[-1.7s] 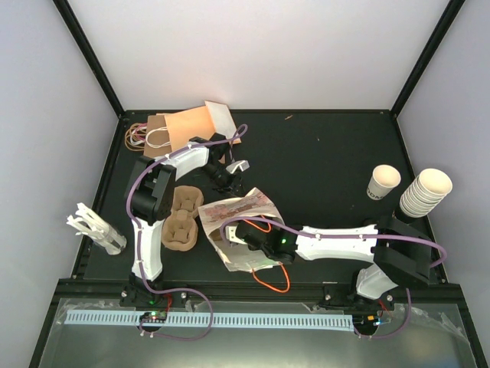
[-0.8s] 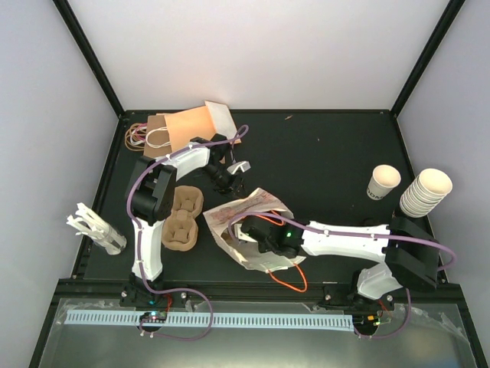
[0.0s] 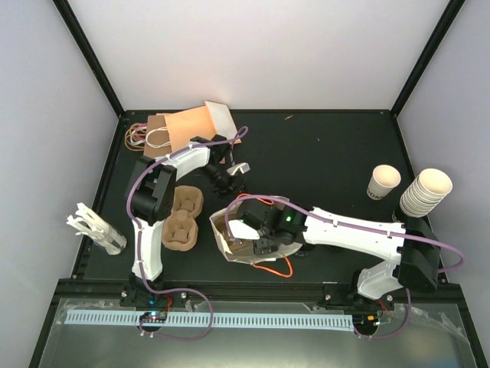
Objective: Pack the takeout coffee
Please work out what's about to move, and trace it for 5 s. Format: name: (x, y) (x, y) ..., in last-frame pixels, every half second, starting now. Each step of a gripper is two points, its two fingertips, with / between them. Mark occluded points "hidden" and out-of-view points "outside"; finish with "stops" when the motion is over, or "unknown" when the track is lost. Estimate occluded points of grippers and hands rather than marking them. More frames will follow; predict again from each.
cream paper bag with orange handles: (255, 231) (258, 233) (259, 232) (255, 224) (251, 221) (252, 222) (251, 222) (251, 222) (250, 225) stops
left gripper: (245, 194)/(240, 198) (249, 186)/(244, 189) (243, 174)/(237, 180) (223, 165)/(216, 177) (215, 173)/(207, 185) (212, 195)/(206, 205) (217, 197)/(211, 206) (219, 198)/(211, 207) (218, 199)/(211, 208) (216, 200)/(210, 207) (213, 201)/(209, 205)
right gripper: (256, 224)/(253, 245) (262, 227)/(261, 249) (264, 227)/(264, 249) (261, 220)/(261, 243) (260, 218)/(260, 240) (260, 219)/(260, 242) (260, 220)/(260, 243) (260, 219)/(260, 244) (258, 217)/(260, 242) (258, 215)/(259, 239) (258, 211)/(258, 233)

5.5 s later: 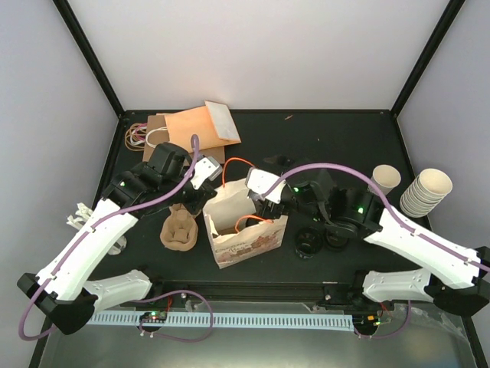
cream paper bag with orange handles: (245, 221) (243, 215) (237, 204) (234, 197) (235, 198) (236, 198) (240, 194) (246, 182) (245, 173) (242, 171) (240, 169)
black lidded coffee cup: (257, 226) (253, 219) (248, 205) (244, 197) (244, 197) (244, 197) (249, 193) (254, 181) (253, 173) (250, 172) (248, 171)
brown pulp cup carrier: (244, 235) (241, 229) (237, 216) (235, 209) (235, 209) (235, 209) (240, 205) (245, 193) hidden hidden hidden
left gripper: (211, 200)/(207, 205) (208, 198)/(204, 202) (208, 193)/(204, 197) (207, 189)/(204, 194) (207, 189)/(204, 194) (207, 189)/(204, 194) (212, 184)/(209, 188) (218, 168)/(215, 173) (221, 158)/(217, 165) (222, 157)/(216, 166) (217, 158)/(210, 170)
right gripper: (258, 201)/(261, 219) (266, 177)/(273, 191) (265, 176)/(271, 191) (263, 174)/(270, 188) (262, 169)/(269, 182) (264, 169)/(270, 181) (268, 164)/(273, 173) (273, 150)/(277, 155) (280, 138)/(284, 147) (292, 131)/(296, 147) (302, 141)/(305, 159)

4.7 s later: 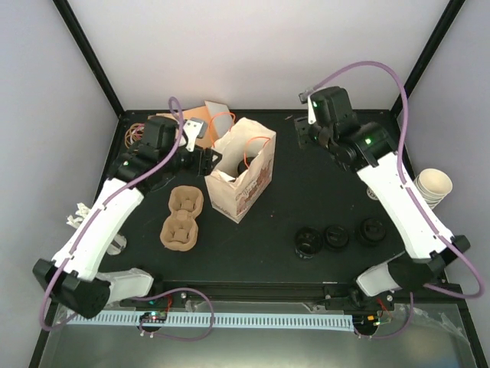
left gripper: (223, 156)/(216, 167) (212, 159)/(205, 173) (201, 175)/(195, 191) (201, 181)/(194, 198) (204, 199)/(198, 213) (211, 224)/(204, 234) (216, 229)/(211, 237) (216, 227)/(211, 236) stops
right gripper: (297, 128)/(301, 147) (307, 152)/(309, 170) (312, 164)/(311, 182) (312, 170)/(311, 189) (310, 188)/(310, 205) (306, 215)/(308, 232) (309, 221)/(311, 238) (334, 192)/(331, 208) (351, 166)/(346, 179) (362, 166)/(371, 180) (366, 171)/(374, 180)

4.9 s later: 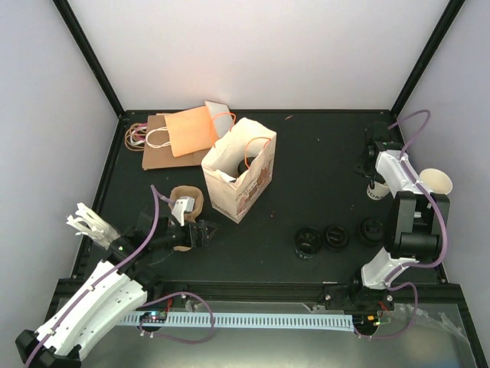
white paper cup: (382, 182) (381, 185) (368, 181) (318, 176) (290, 170) (290, 165) (289, 171) (289, 180) (289, 187) stops
right gripper: (365, 170)/(374, 180) (369, 176)/(374, 181) (358, 173)/(363, 179) (321, 174)/(324, 183) (298, 180)/(301, 192) (296, 188)/(300, 205) (295, 185)/(299, 201) (286, 178)/(290, 191) (277, 174)/(282, 183) (271, 182)/(277, 190) (273, 186)/(278, 191)

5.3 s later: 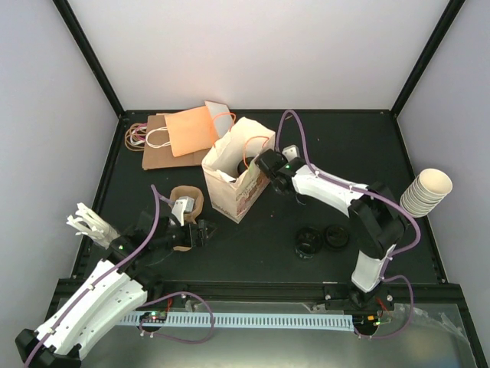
white paper cup: hidden hidden (269, 217) (254, 249) (253, 254) stops
left gripper: (217, 225)/(211, 235) (217, 225)/(211, 235) (216, 225)/(211, 234) (215, 223)/(210, 233) (211, 222)/(205, 231) (213, 223)/(208, 232) (225, 228)/(218, 237) (230, 231)/(223, 240) stops
right gripper: (274, 184)/(279, 189) (283, 191)/(286, 196) (279, 214)/(282, 220) (266, 242)/(270, 247) (263, 242)/(269, 248) (264, 233)/(272, 244) (303, 216)/(305, 229) (323, 217)/(327, 229) (324, 228)/(332, 238) (323, 231)/(332, 240) (324, 233)/(330, 240)

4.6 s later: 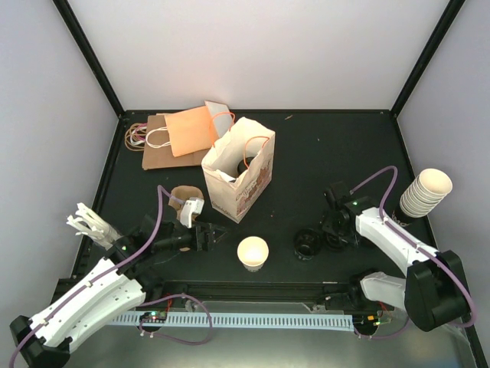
black plastic cup lid: (336, 238) (335, 237) (333, 232) (333, 229) (328, 217) (323, 209) (325, 204) (329, 201) (331, 199) (329, 200) (326, 202)
left gripper: (228, 231)/(220, 240) (228, 231)/(220, 240) (228, 231)/(220, 240) (228, 231)/(220, 240) (243, 226)/(235, 235) (267, 217)/(260, 227) (289, 206)/(282, 215) (307, 196)/(301, 206) (316, 190)/(310, 201) (318, 192)/(313, 201) (318, 192)/(315, 200)
right gripper: (323, 232)/(332, 241) (325, 234)/(330, 239) (325, 228)/(331, 234) (325, 224)/(331, 229) (325, 212)/(330, 217) (324, 204)/(327, 210) (327, 200)/(329, 206) (331, 197)/(333, 203) stops

